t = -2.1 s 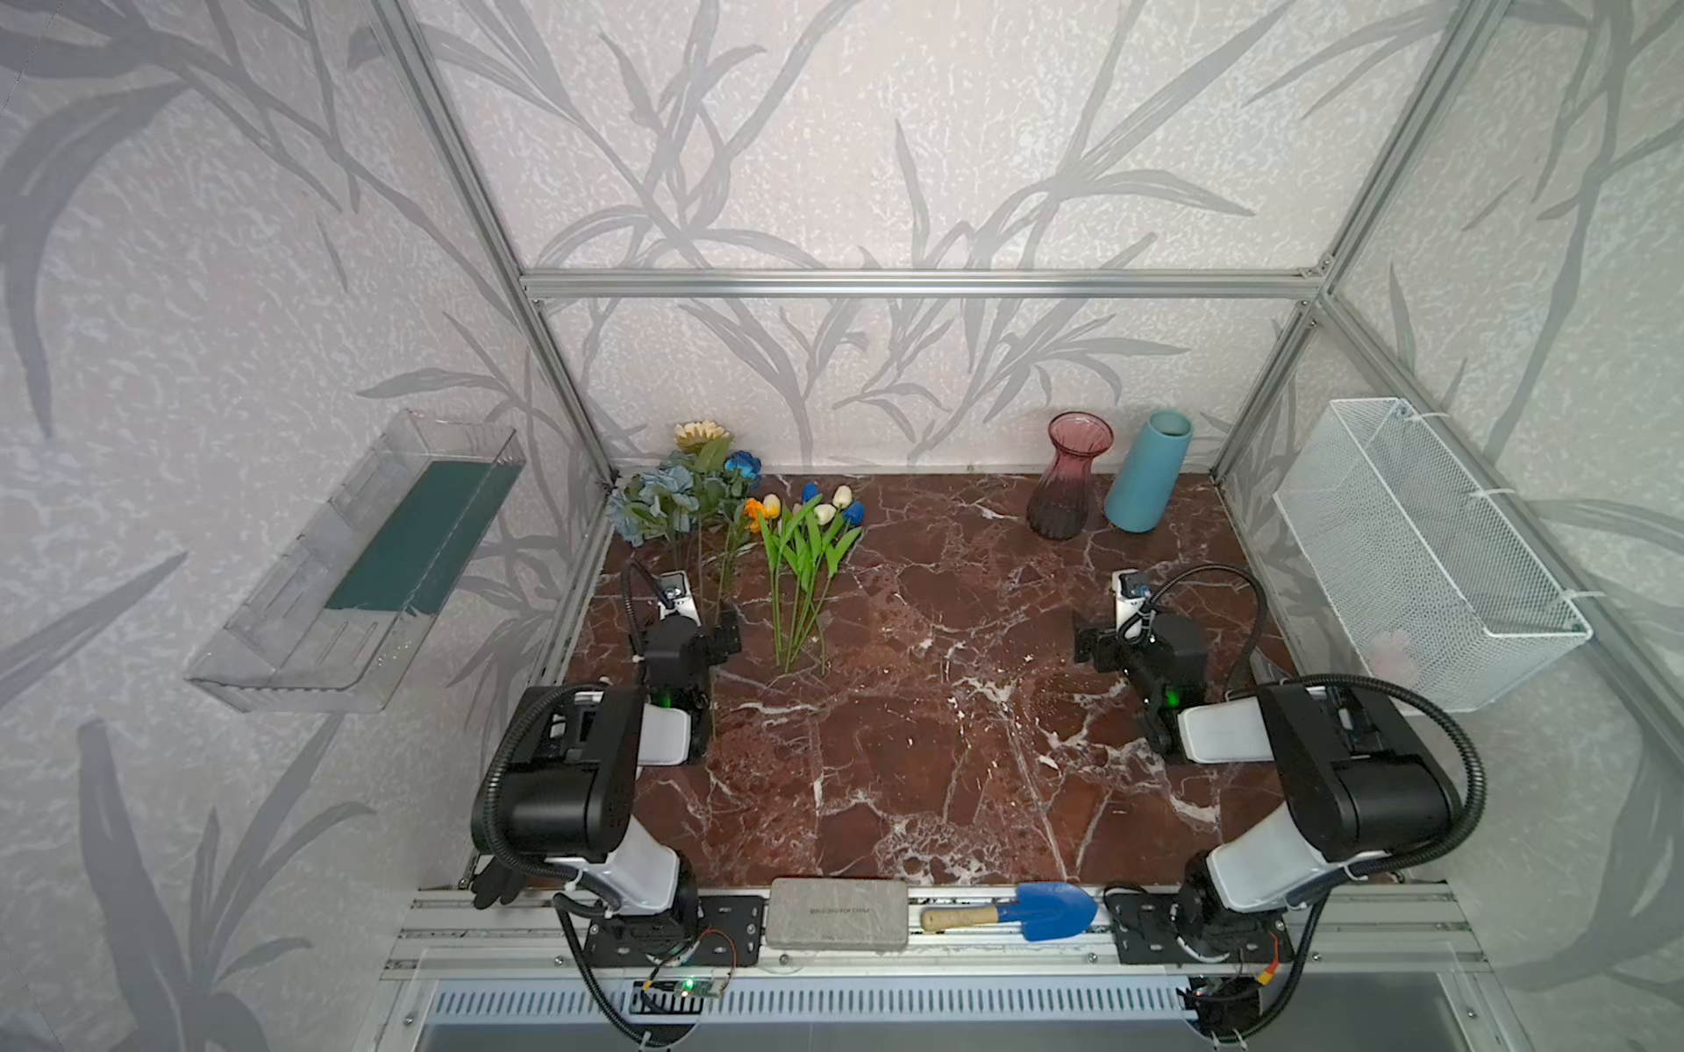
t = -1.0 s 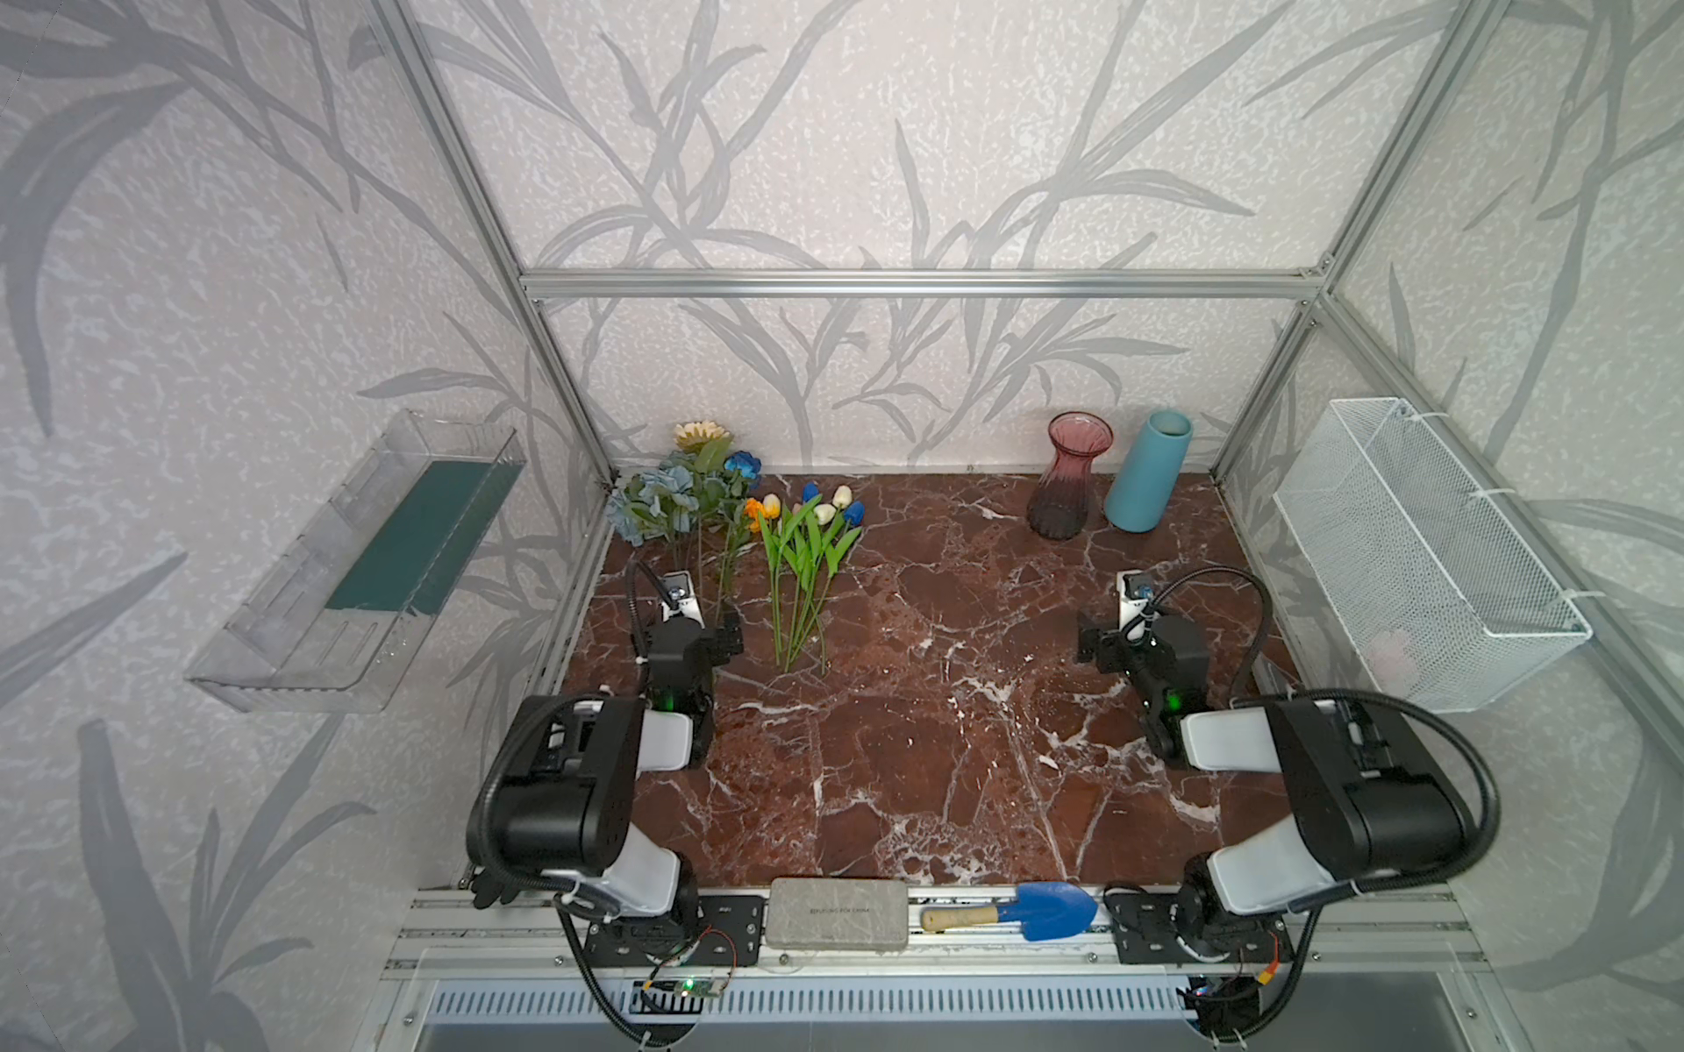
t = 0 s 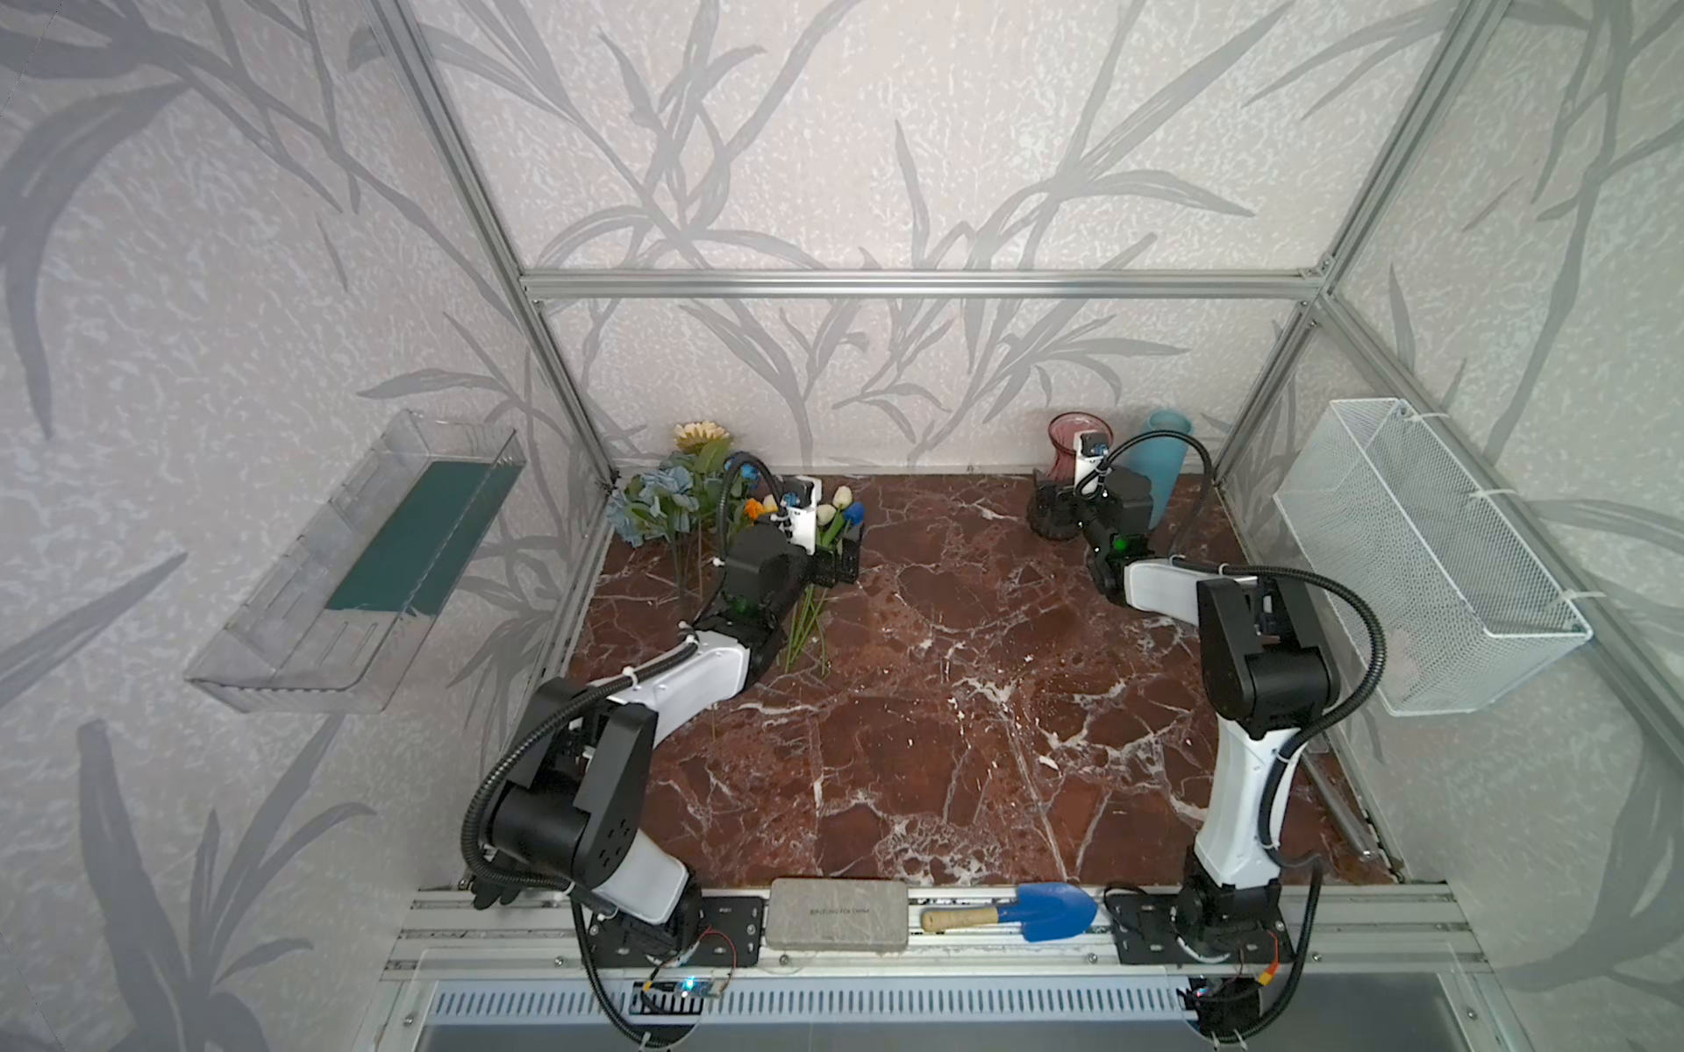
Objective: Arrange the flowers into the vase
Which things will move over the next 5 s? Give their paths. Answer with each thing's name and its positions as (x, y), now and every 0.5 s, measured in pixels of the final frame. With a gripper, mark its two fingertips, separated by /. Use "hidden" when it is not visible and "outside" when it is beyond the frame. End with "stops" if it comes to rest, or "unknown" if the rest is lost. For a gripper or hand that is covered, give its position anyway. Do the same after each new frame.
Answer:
red glass vase: (1068, 476) (1064, 471) (1060, 466) (1058, 472) (1058, 494) (992, 551) (917, 621) stops
robot's left gripper: (805, 508)/(863, 524) (801, 532)/(859, 549) (798, 529)/(856, 546) (788, 531)/(848, 547) (775, 547)/(837, 562) (759, 575)/(822, 589) (742, 572)/(808, 582) (741, 573)/(807, 583) (742, 571)/(807, 580) (742, 554)/(804, 559) (765, 550)/(782, 550)
robot's right gripper: (1035, 470)/(1090, 461) (1033, 443)/(1087, 437) (1035, 438)/(1076, 432) (1034, 445)/(1069, 437) (1031, 473)/(1066, 462) (964, 533)/(993, 512) (884, 620)/(902, 585) (882, 617)/(908, 574) (895, 631)/(931, 577) (946, 656)/(988, 599) (984, 695)/(1022, 649)

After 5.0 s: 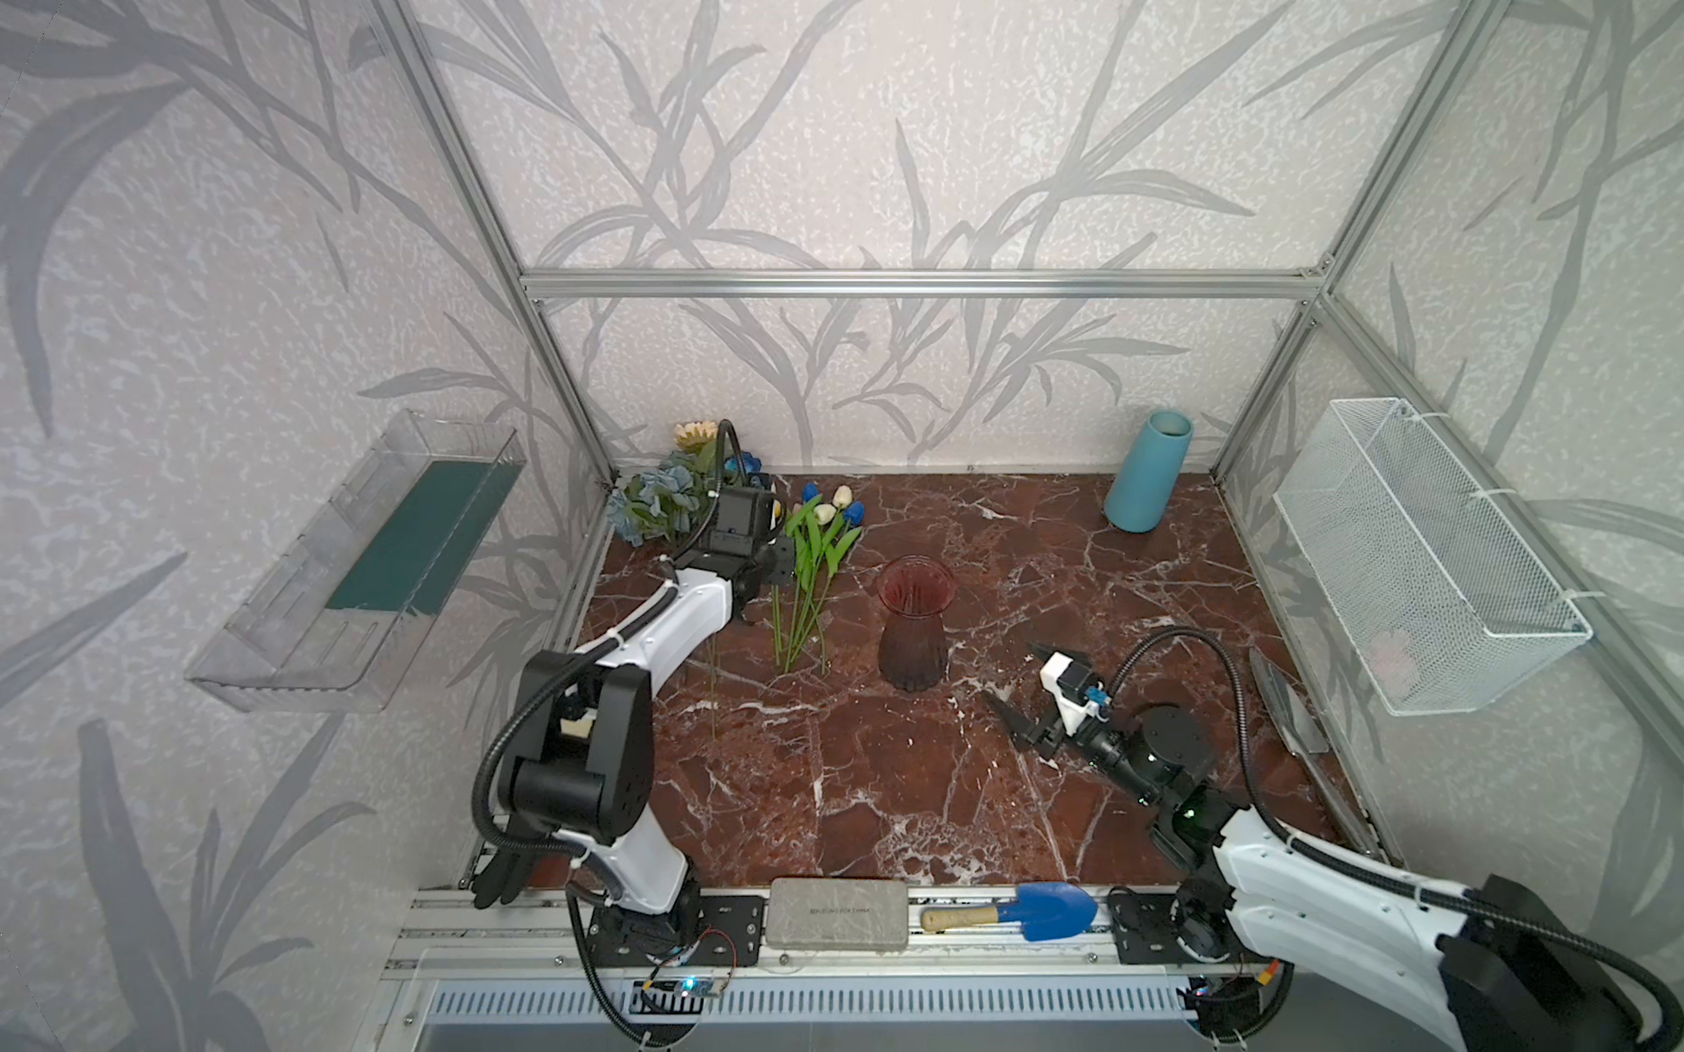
blue tulip: (803, 560) (803, 560) (803, 560) (803, 560) (803, 549) (800, 523) (822, 548) (816, 559) (813, 573) stops
robot's left gripper: (764, 548)/(781, 548) (766, 579)/(789, 581) (771, 575)/(785, 578) (777, 581)/(780, 582) (771, 572)/(771, 572) (766, 552)/(766, 552) (786, 564)/(787, 564) (791, 571)/(794, 572) (798, 568)/(799, 568) (778, 578)/(796, 580) (791, 594)/(797, 594)
robot's right gripper: (985, 688)/(1024, 641) (970, 719)/(1005, 669) stops

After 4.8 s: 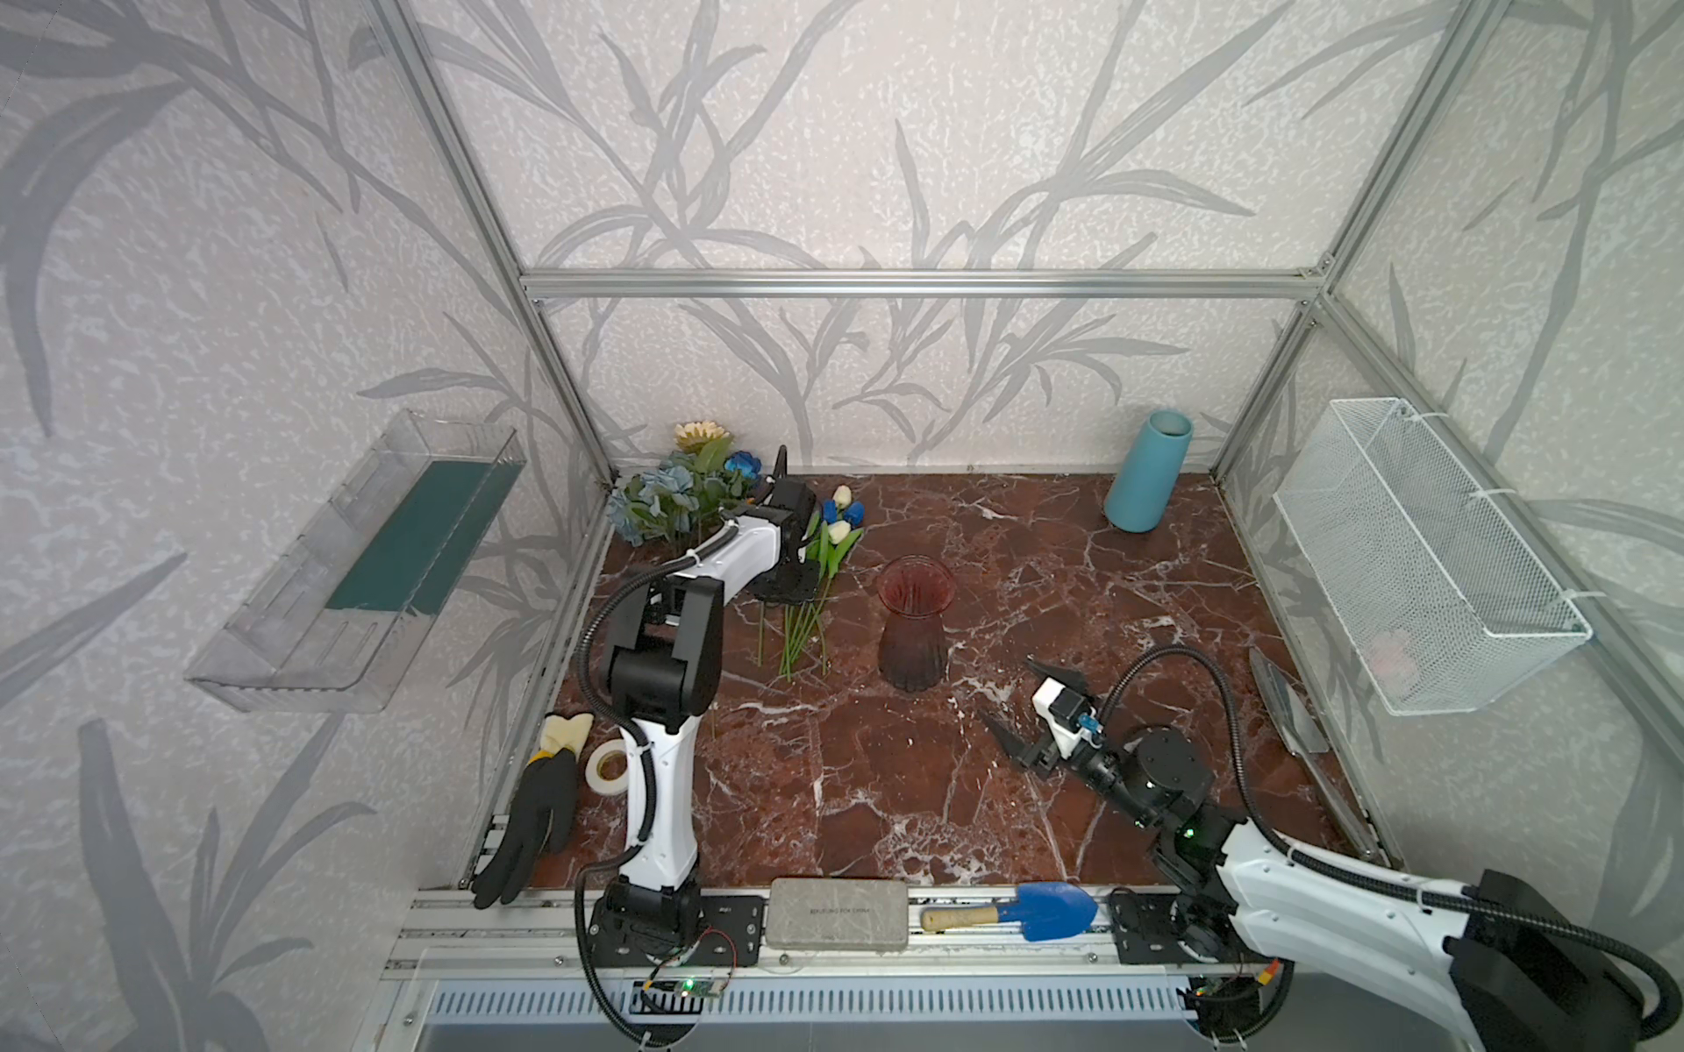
blue tulip: (808, 576) (806, 571) (807, 559) (811, 540) (824, 549) (818, 533) (805, 543) (800, 559) (807, 570) stops
white tulip: (811, 586) (809, 583) (809, 572) (812, 554) (821, 566) (816, 551) (806, 558) (803, 575) (811, 588) stops
robot's left gripper: (787, 596)/(799, 597) (793, 591)/(793, 591) (782, 571)/(782, 571) (796, 560)/(796, 560) (809, 540)/(809, 540) (786, 528)/(786, 528) (791, 575)/(791, 575) (807, 581)/(807, 581) (791, 577)/(806, 580) (808, 576)/(825, 580) (817, 601)/(825, 603)

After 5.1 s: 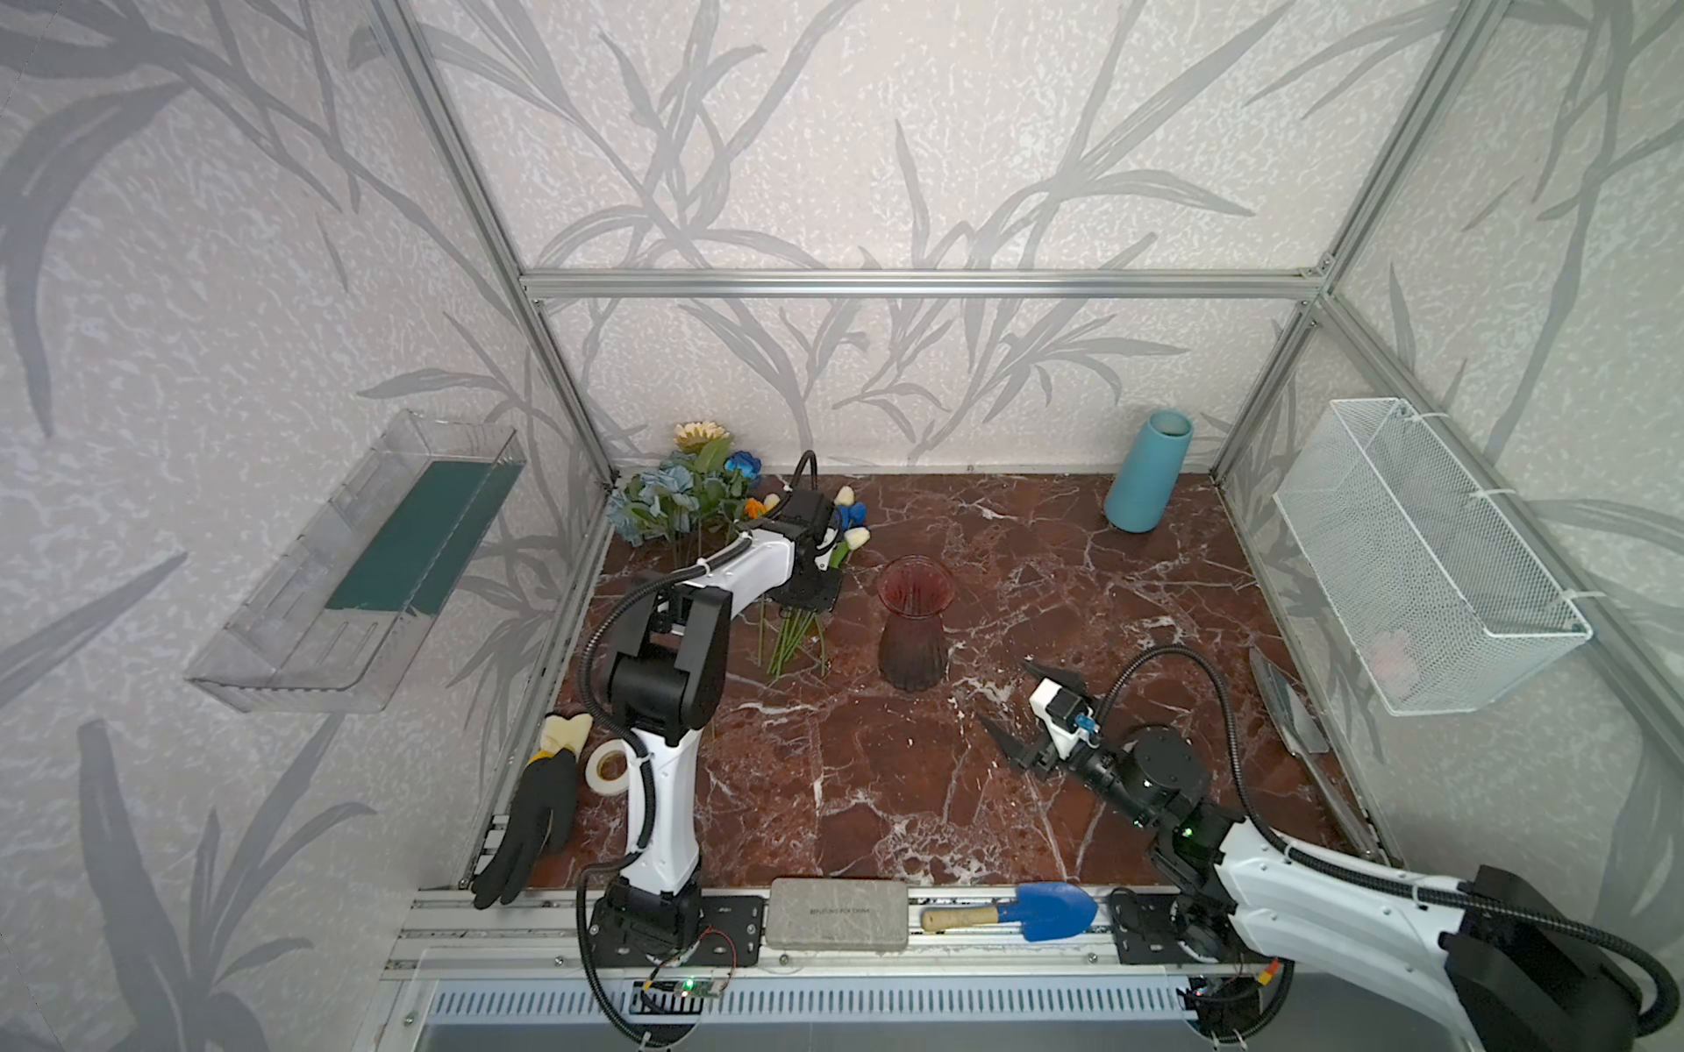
blue tulip: (811, 573) (811, 573) (810, 573) (808, 571) (808, 553) (820, 507) (872, 443) (898, 457) (913, 514) (922, 562) (924, 571)
robot's left gripper: (819, 599)/(821, 600) (810, 594)/(824, 597) (813, 594)/(824, 597) (817, 593)/(817, 593) (830, 574)/(830, 574) (831, 541)/(831, 541) (884, 479)/(884, 479) (917, 508)/(917, 508) (916, 560)/(916, 560) (900, 569)/(916, 585) (770, 522)/(801, 524)

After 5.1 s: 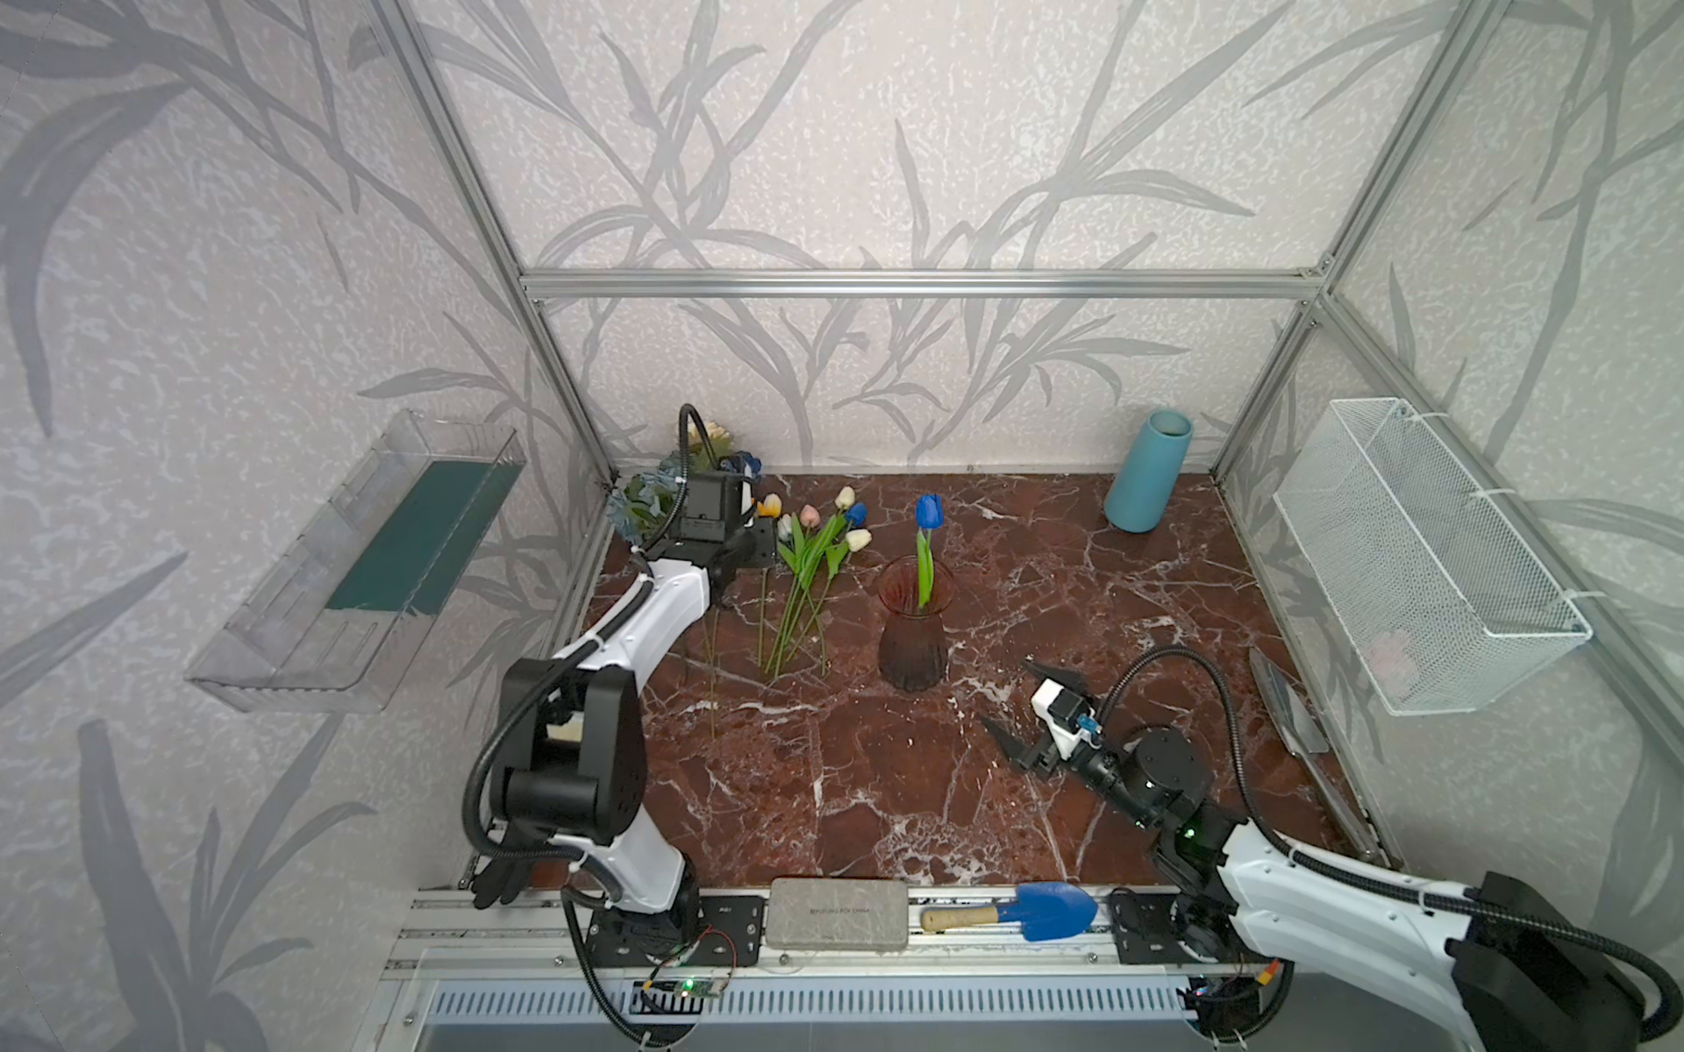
yellow tulip: (766, 565) (766, 565) (764, 565) (769, 553) (787, 508) (813, 468) (847, 467) (880, 466) (903, 482) (909, 524) (916, 565)
robot's left gripper: (747, 532)/(777, 531) (749, 591)/(775, 591) (760, 588)/(768, 588) (770, 587)/(770, 587) (770, 530)/(770, 530) (802, 517)/(802, 517) (840, 494)/(840, 494) (893, 492)/(893, 492) (903, 529)/(903, 529) (899, 550)/(907, 557) (848, 530)/(869, 543)

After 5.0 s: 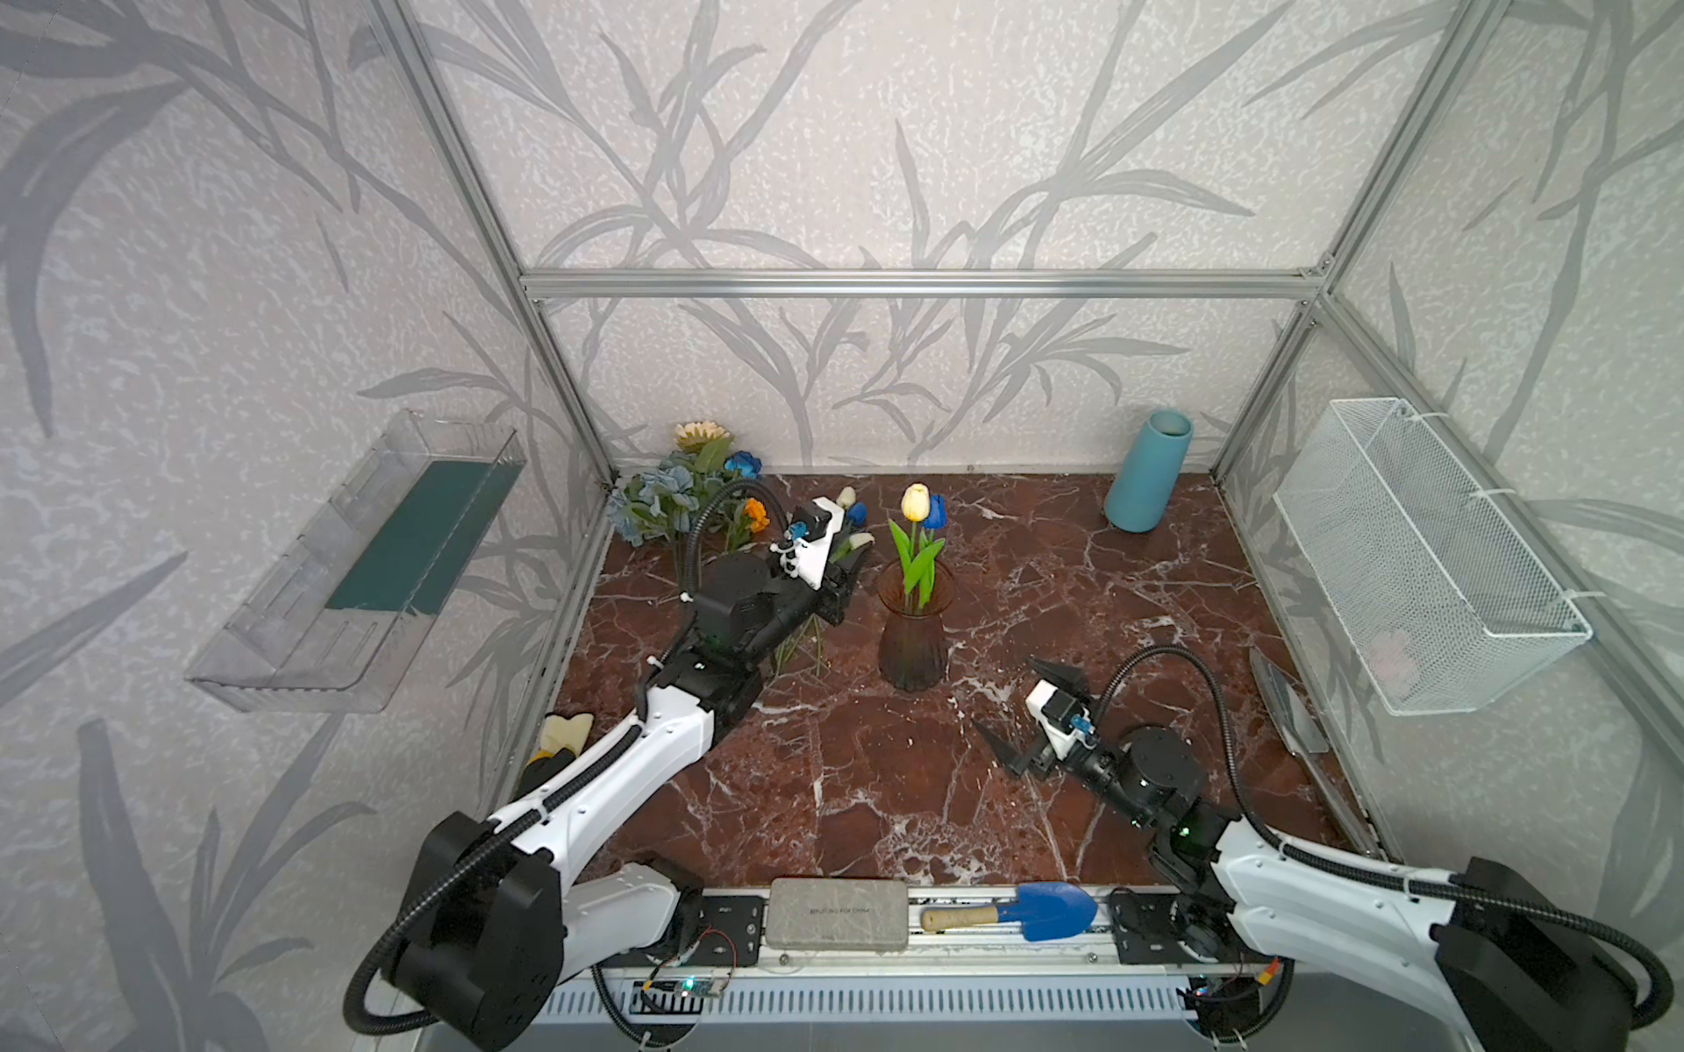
pink tulip: (800, 576) (800, 576) (800, 576) (800, 576) (794, 577) (788, 578) (796, 530) (808, 469) (849, 446) (901, 473) (910, 505)
robot's left gripper: (848, 529)/(869, 543) (758, 550)/(786, 549) (773, 581)/(791, 582) (781, 578)/(802, 579) (792, 582)/(800, 583) (793, 590)/(793, 590) (794, 541)/(794, 541) (828, 494)/(828, 494) (859, 478)/(859, 478) (899, 498)/(900, 498) (905, 531)/(910, 535)

